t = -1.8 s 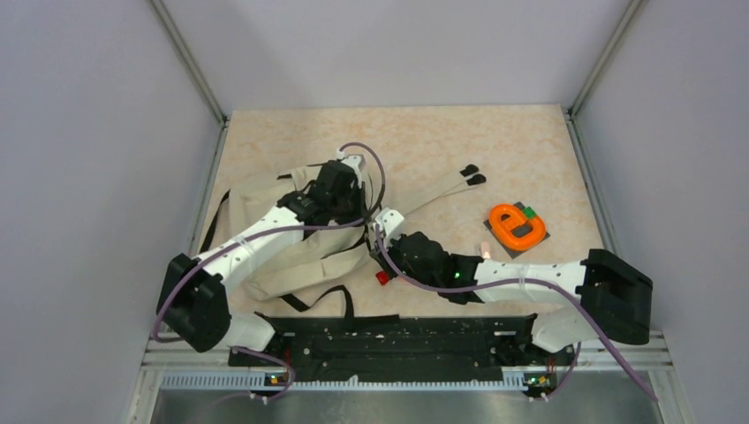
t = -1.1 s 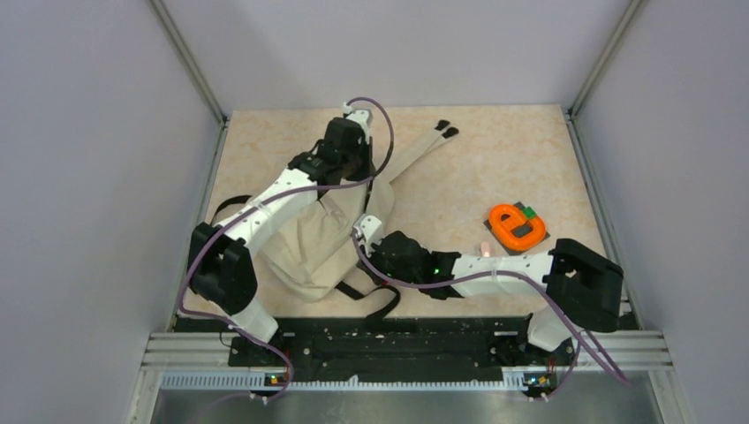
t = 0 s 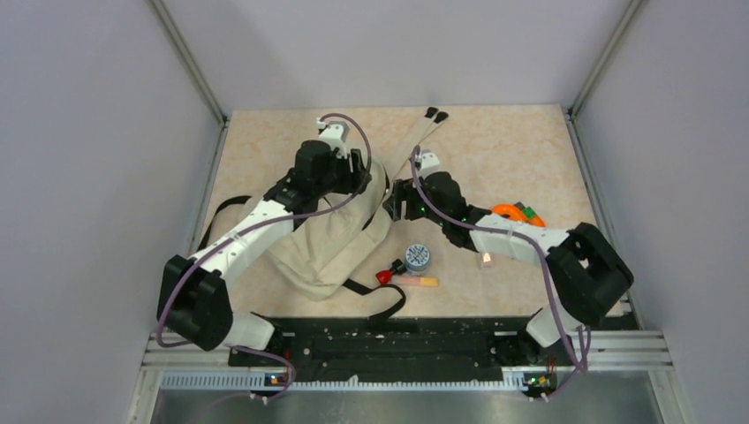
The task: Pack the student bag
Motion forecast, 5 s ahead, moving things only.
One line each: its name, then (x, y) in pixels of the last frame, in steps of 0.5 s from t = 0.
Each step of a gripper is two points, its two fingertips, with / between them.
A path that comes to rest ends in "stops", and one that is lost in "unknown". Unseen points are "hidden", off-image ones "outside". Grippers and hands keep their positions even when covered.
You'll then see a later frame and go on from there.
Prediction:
robot's left gripper: (351, 174)/(370, 176) (351, 192)/(370, 195) (360, 191)/(378, 195) (376, 201)/(390, 207) (381, 200)/(390, 203) (385, 201)/(393, 204) (386, 202)/(395, 206) (396, 204)/(396, 204) (384, 207)/(384, 207) (378, 207)/(378, 207) (364, 188)/(382, 193)
robot's right gripper: (384, 203)/(404, 197) (379, 199)/(395, 196) (388, 208)/(389, 208) (396, 210)/(396, 210) (393, 210)/(393, 210) (393, 211)/(393, 211) (394, 212)/(394, 212) (395, 214)/(395, 213) (397, 214)/(397, 214) (397, 213)/(397, 213) (396, 198)/(411, 192)

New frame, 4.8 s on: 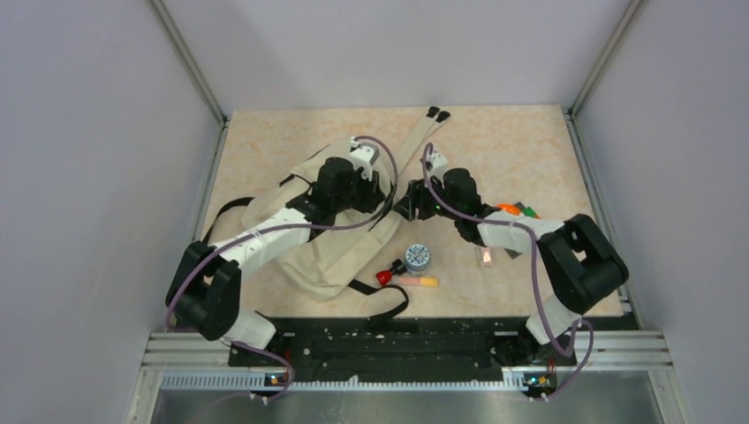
robot's left gripper: (377, 193)/(384, 196) (353, 188)/(374, 192) (372, 218)/(390, 226) (377, 226)/(393, 235) (385, 231)/(388, 233) (386, 236)/(387, 237) (386, 238)/(387, 238) (386, 238)/(387, 238) (383, 236)/(388, 239) (382, 227)/(397, 234) (389, 212)/(400, 215)
robot's right gripper: (394, 206)/(406, 201) (391, 210)/(408, 206) (400, 218)/(419, 216) (413, 208)/(433, 207) (413, 208)/(434, 207) (410, 209)/(430, 207) (392, 203)/(406, 201) (395, 202)/(400, 202) (401, 201)/(402, 201) stops

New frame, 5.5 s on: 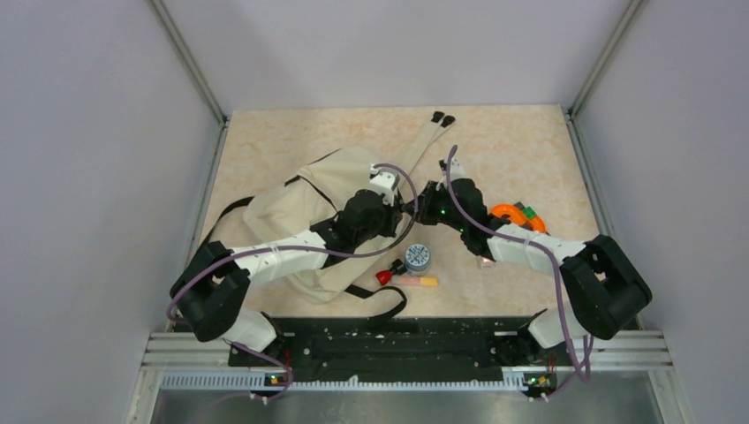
robot's left gripper: (398, 215)/(400, 215) (396, 213)/(396, 213) (393, 211)/(393, 211) (394, 212)/(394, 212) (392, 209)/(392, 209) (390, 213)/(390, 213) (388, 216)/(388, 216) (388, 216)/(388, 216) (377, 233)/(377, 233) (365, 240)/(365, 240) (344, 235)/(365, 236)
robot's right gripper: (404, 206)/(405, 206) (400, 207)/(412, 208) (401, 226)/(416, 222) (384, 225)/(397, 222) (393, 224)/(393, 224) (393, 225)/(398, 224) (400, 197)/(417, 196) (390, 188)/(393, 188) (393, 181)/(394, 181) (393, 178)/(394, 178) (395, 165)/(396, 165)

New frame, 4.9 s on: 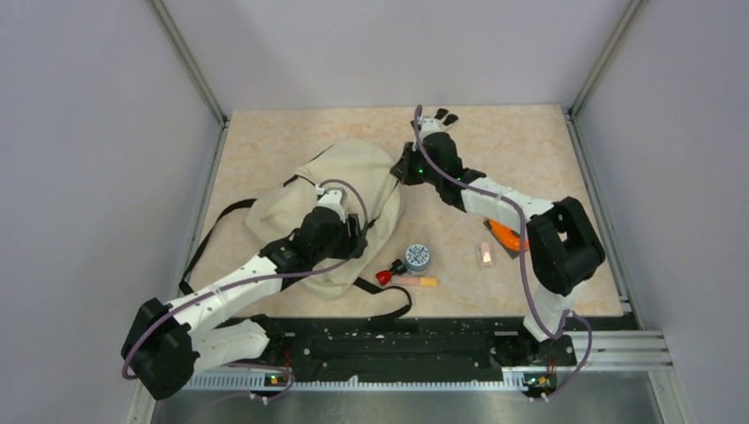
beige backpack: (329, 217) (360, 195) (360, 195) (360, 196) (362, 193) (364, 190) (394, 182) (406, 180) stops
robot's left gripper: (346, 240)/(365, 241) (313, 214)/(340, 213) (299, 201)/(326, 199) (293, 203)/(320, 202) (288, 205)/(316, 205) (289, 207)/(316, 207) (297, 209)/(324, 209) (295, 203)/(321, 203) (289, 203)/(316, 202) stops
robot's right gripper: (394, 169)/(394, 169) (408, 137)/(415, 136) (418, 148)/(440, 146) (409, 217)/(423, 218) (402, 224)/(412, 226) (411, 212)/(411, 212) (453, 178)/(453, 178) (464, 153)/(485, 155) (381, 168)/(400, 164) (350, 184)/(366, 179) (363, 179)/(363, 179)

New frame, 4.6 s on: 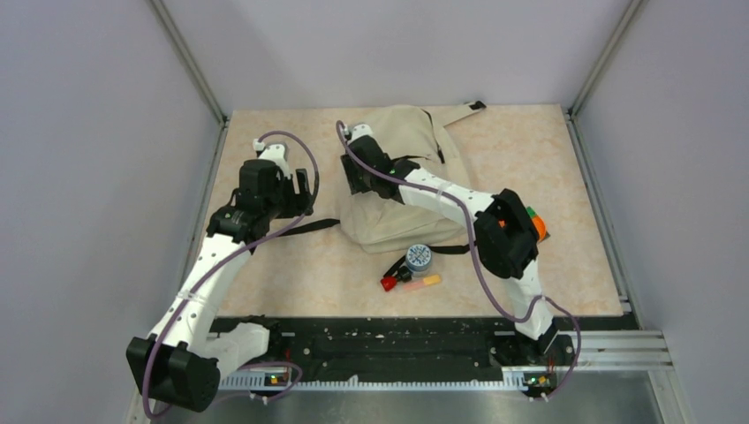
robot's left gripper: (283, 202)/(311, 200) (283, 202)/(311, 200) (283, 202)/(311, 200) (283, 202)/(311, 200) (283, 202)/(311, 200) (283, 202)/(311, 200) (299, 200)/(327, 202) (333, 164)/(358, 165) (371, 138)/(393, 145) (376, 149)/(396, 157) (382, 149)/(396, 155)
robot's right gripper: (352, 183)/(364, 178) (367, 179)/(367, 179) (390, 162)/(390, 162) (412, 164)/(412, 164) (438, 159)/(439, 159) (447, 168)/(447, 168) (451, 172)/(452, 172) (457, 170)/(480, 171) (453, 200)/(477, 203) (438, 207)/(461, 209) (437, 208)/(460, 210)

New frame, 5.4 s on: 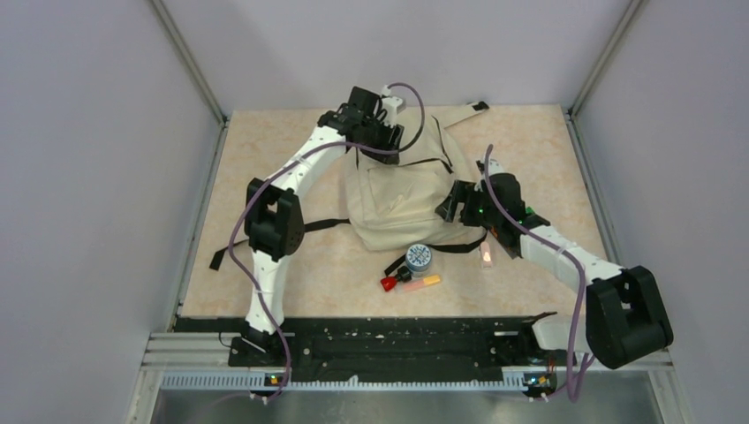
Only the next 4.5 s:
beige backpack: (410, 182) (408, 181) (401, 180) (372, 191) (359, 197) stops
robot's left gripper: (384, 156)/(398, 162) (386, 158)/(399, 164) (386, 164)/(386, 164) (365, 184)/(365, 184) (350, 201)/(350, 201) (347, 201)/(347, 201) (345, 202)/(345, 202) (345, 203)/(345, 203) (343, 206)/(363, 209) (371, 266)/(386, 278)
robot's right gripper: (437, 209)/(459, 212) (437, 211)/(443, 212) (438, 193)/(441, 193) (412, 165)/(416, 165) (411, 156)/(432, 153) (365, 179)/(387, 171) (360, 185)/(369, 182) (383, 182)/(383, 182) stops

